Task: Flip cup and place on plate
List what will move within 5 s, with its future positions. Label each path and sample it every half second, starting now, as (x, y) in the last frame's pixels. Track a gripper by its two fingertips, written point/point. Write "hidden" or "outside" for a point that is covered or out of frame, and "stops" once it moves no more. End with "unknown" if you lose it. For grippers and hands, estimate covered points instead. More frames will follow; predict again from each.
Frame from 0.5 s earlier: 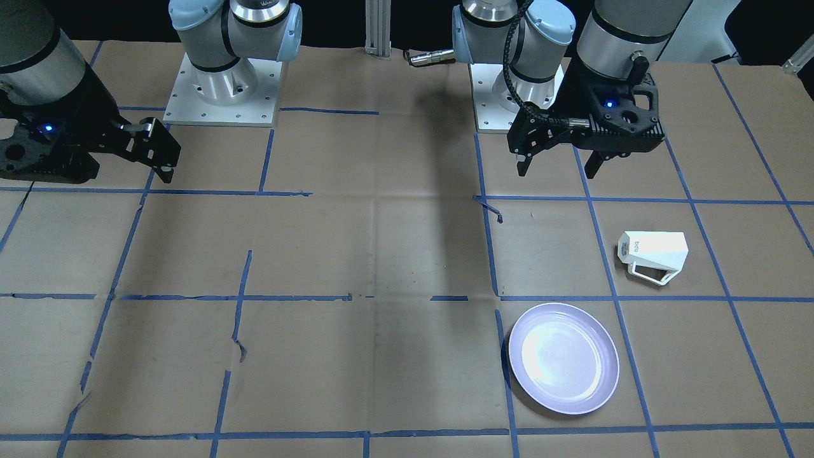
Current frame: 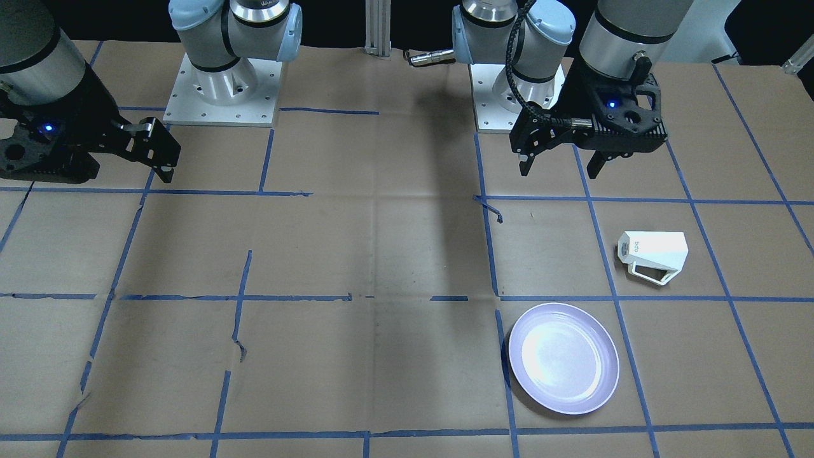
robot's left gripper: (587, 176)/(525, 173) (629, 166)/(567, 164) (717, 142)/(657, 137) (768, 144)/(714, 133) (791, 175)/(748, 156) (769, 216)/(739, 192) (731, 243)/(710, 216) (697, 250)/(683, 223) (676, 247)/(668, 222) (666, 240)/(662, 227) (676, 230)/(675, 229)

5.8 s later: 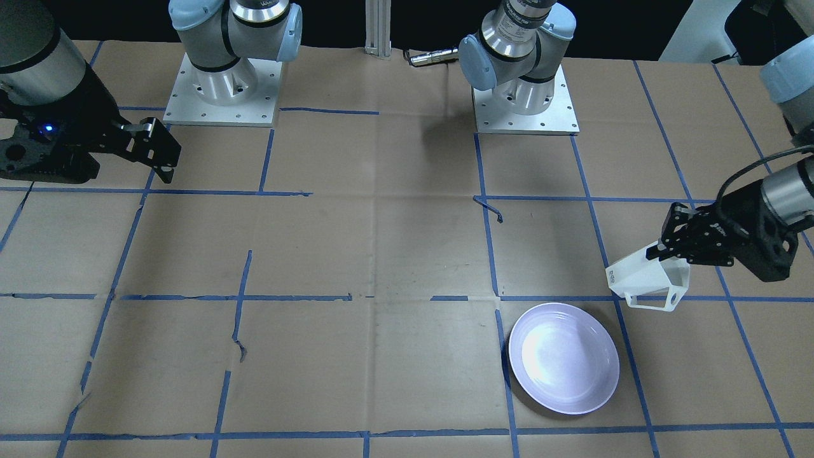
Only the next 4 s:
white faceted cup: (649, 276) (615, 317) (587, 348) (576, 345) (573, 341) stops
robot's left gripper: (651, 255)/(650, 254) (610, 302)/(609, 301) (572, 327)/(570, 325) (563, 324)/(562, 323) (562, 325)/(559, 324) (581, 326)/(548, 308) (599, 275)/(544, 254) (585, 203)/(524, 194) (581, 167)/(520, 161)

